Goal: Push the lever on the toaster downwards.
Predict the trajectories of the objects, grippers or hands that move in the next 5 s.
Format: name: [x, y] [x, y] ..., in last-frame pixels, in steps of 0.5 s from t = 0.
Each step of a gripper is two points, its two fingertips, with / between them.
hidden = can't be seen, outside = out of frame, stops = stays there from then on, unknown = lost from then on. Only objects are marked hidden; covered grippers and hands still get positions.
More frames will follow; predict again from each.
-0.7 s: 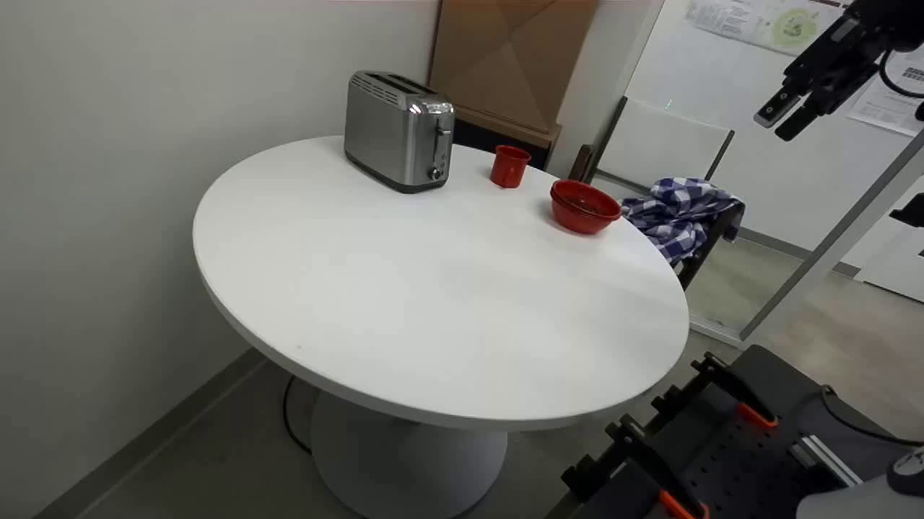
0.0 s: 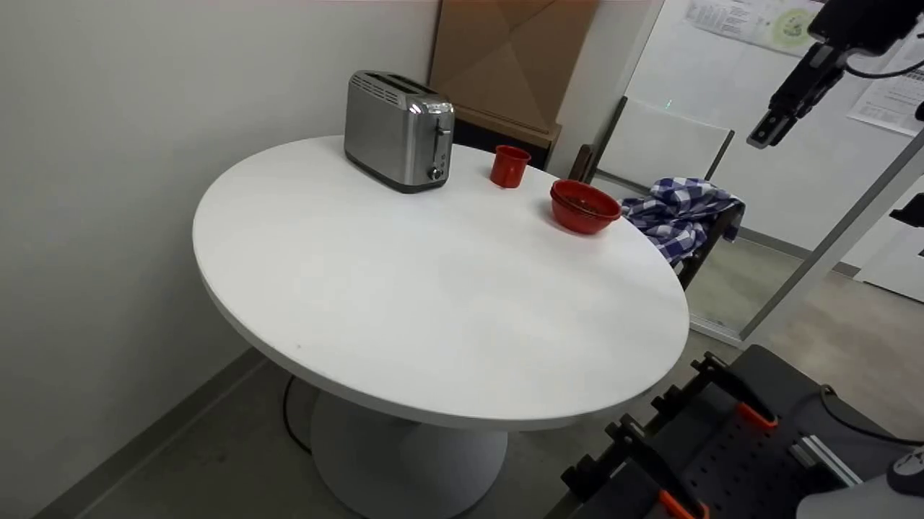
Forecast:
black toaster lever: [445, 131] [445, 131] [445, 131] [445, 131] [445, 131] [445, 131] [445, 131] [444, 134] [443, 144] [441, 155] [440, 161]
gripper: [765, 143]/[751, 146] [682, 107]/[666, 115] [599, 100]/[579, 107] [545, 89]/[529, 95] [506, 105]/[502, 105] [480, 112]/[479, 112] [455, 118]/[454, 118] [440, 127]/[439, 127] [438, 136]/[437, 136] [441, 158]/[441, 158] [442, 160]/[441, 160]

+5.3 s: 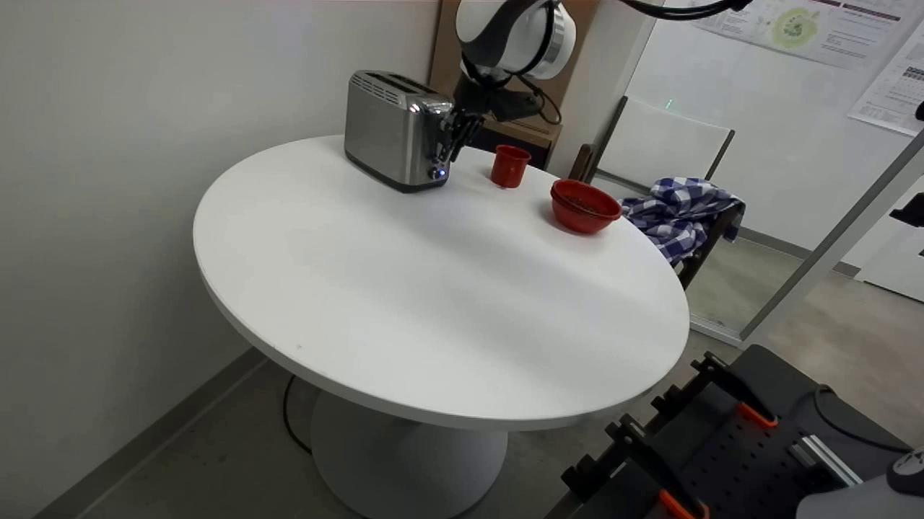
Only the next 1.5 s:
gripper: [450, 160]/[443, 162] [521, 149]/[500, 153] [582, 140]/[560, 146] [624, 107]/[604, 112]

